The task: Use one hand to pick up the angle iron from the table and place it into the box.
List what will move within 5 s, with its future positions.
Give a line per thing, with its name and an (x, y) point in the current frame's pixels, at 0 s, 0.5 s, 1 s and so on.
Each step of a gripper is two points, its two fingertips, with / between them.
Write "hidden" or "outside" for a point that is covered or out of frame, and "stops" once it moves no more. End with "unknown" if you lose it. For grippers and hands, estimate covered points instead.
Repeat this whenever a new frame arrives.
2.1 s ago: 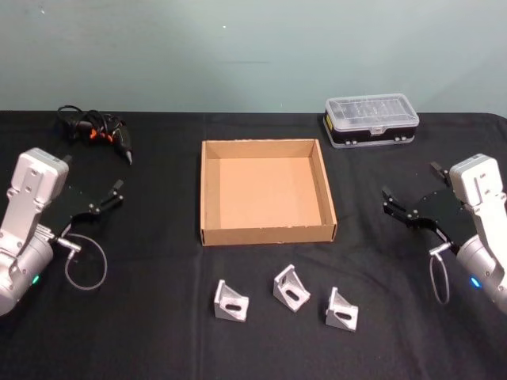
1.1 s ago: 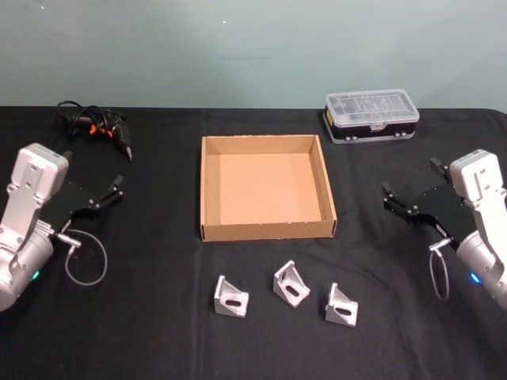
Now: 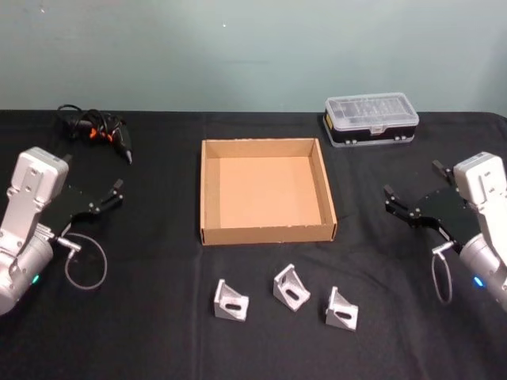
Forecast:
silver angle bracket: (341, 307) (341, 307) (341, 307) (341, 307) (341, 307) (341, 307) (341, 307) (341, 307) (341, 305) (341, 302) (342, 288)
robot's right gripper: (389, 188)/(434, 164) (392, 188)/(435, 158) (386, 225)/(416, 184) (387, 281)/(400, 229) (379, 318)/(386, 264) (362, 326)/(370, 274) (343, 329)/(351, 278) (329, 328)/(338, 278) (321, 321)/(331, 273) (321, 313)/(327, 284) (323, 305)/(328, 283)

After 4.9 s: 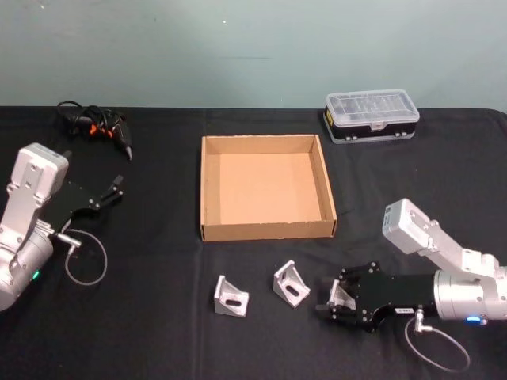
silver angle bracket: (342, 299) (343, 243) (316, 192) (300, 178) (295, 179) (293, 194) stops
robot's right gripper: (322, 310)/(327, 288) (321, 251)/(331, 231) (296, 198)/(311, 182) (280, 181)/(296, 167) (278, 180)/(294, 168) (275, 183)/(292, 170) (274, 179)/(307, 155) (289, 174)/(326, 150) (312, 187)/(351, 160) (309, 244)/(347, 212) (295, 292)/(331, 256)

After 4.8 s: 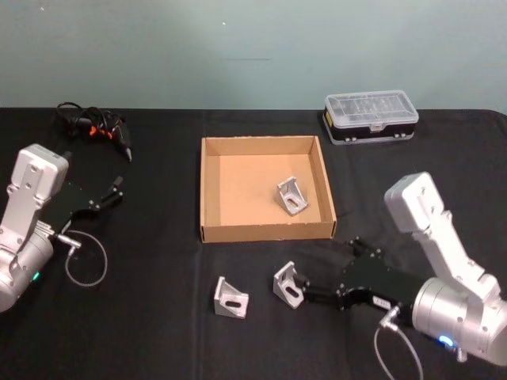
silver angle bracket: (291, 286) (291, 286) (291, 286) (291, 286) (291, 285) (294, 275) (297, 255) (289, 214) (259, 190) (242, 184) (240, 185)
robot's right gripper: (299, 280)/(335, 245) (288, 296)/(324, 261) (278, 294)/(314, 261) (270, 289)/(306, 256) (267, 289)/(300, 258) (274, 282)/(291, 266) (278, 272)/(294, 257) (270, 217)/(288, 202) (239, 189)/(256, 174) (225, 184)/(241, 171) (222, 187)/(237, 174)

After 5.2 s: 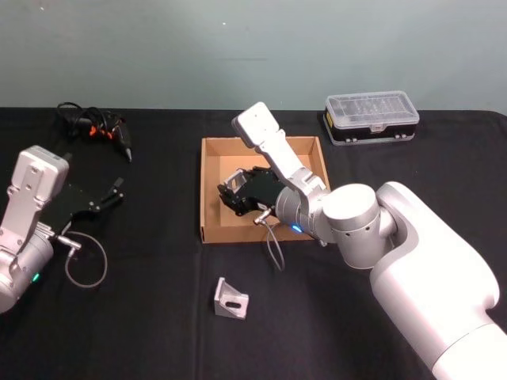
silver angle bracket: (240, 186) (243, 196) stops
robot's right gripper: (223, 188)/(239, 175) (224, 190)/(249, 170) (231, 181)/(269, 154) (256, 191)/(294, 160) (268, 252)/(298, 208) (261, 309)/(281, 258) (242, 320)/(260, 268) (229, 322)/(248, 271) (216, 322)/(235, 271) (210, 321)/(229, 271) (209, 320)/(227, 274)

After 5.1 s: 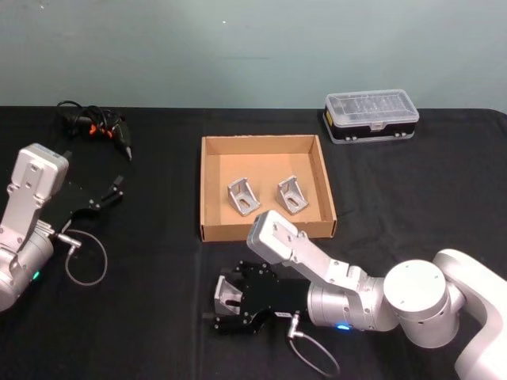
silver angle bracket: (230, 299) (229, 297) (238, 280) (270, 220) (291, 171) (279, 150) (271, 149) (264, 152) (261, 156) (262, 164) (264, 171)
robot's right gripper: (209, 319)/(225, 276) (211, 309)/(220, 286) (215, 292)/(225, 269) (253, 221)/(268, 203) (277, 172)/(294, 157) (262, 154)/(279, 141) (249, 152)/(266, 140) (246, 154)/(262, 142) (246, 160)/(262, 149) (243, 165)/(266, 148) (247, 155)/(283, 130)

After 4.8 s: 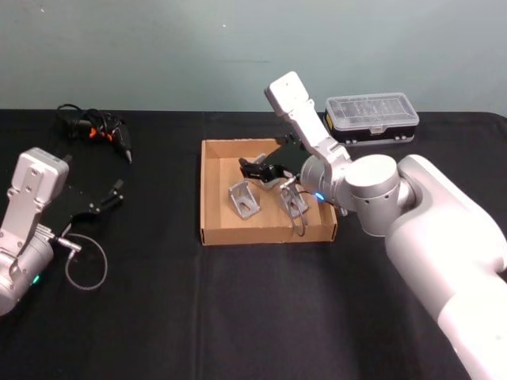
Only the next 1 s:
robot's right gripper: (244, 160)/(276, 137) (258, 149)/(296, 121) (303, 142)/(345, 113)

